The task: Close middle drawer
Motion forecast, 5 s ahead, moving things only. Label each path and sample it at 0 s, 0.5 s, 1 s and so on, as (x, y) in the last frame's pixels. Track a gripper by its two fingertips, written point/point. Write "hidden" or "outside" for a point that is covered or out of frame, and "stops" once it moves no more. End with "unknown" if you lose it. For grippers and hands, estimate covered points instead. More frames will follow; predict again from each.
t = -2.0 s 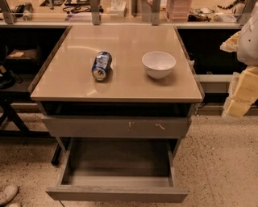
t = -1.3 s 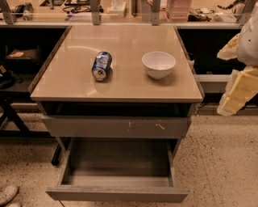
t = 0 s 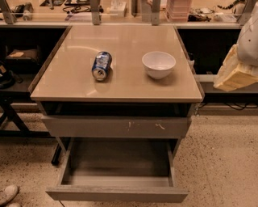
robot gripper: (215, 80)/(216, 87) (213, 111)/(214, 118) (211, 143)/(212, 150) (208, 168)/(209, 174) (201, 178)/(202, 184) (180, 195)/(180, 200) (173, 200)/(173, 205) (167, 204)/(168, 205) (163, 201)/(163, 205) (160, 198)/(160, 202) (160, 196)/(160, 200)

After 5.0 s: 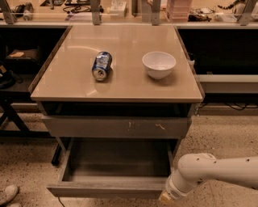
gray wooden drawer: (119, 164) (120, 159) (120, 158) (120, 158) (120, 158) (120, 158) (120, 158) (120, 156) (120, 152) (120, 148) (120, 145)
robot gripper: (160, 196)/(160, 200) (161, 185)/(161, 189) (163, 179)/(164, 182) (164, 182)/(165, 185) (169, 190)/(170, 194) (167, 195)/(167, 199) (166, 194)/(167, 198) (164, 186)/(164, 189) (162, 181)/(163, 184) (160, 176)/(161, 180) (159, 172)/(161, 175)

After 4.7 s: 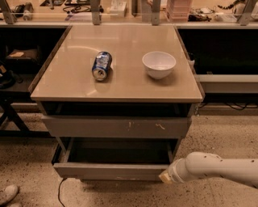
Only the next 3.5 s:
gray wooden drawer: (120, 147) (120, 144) (120, 140) (121, 137) (121, 134) stops
robot gripper: (160, 175)/(161, 178) (159, 171)/(160, 174) (158, 166)/(160, 169) (159, 161)/(160, 165) (160, 157)/(162, 160) (161, 157)/(163, 161) (177, 169)/(178, 172) (191, 179)/(192, 183)

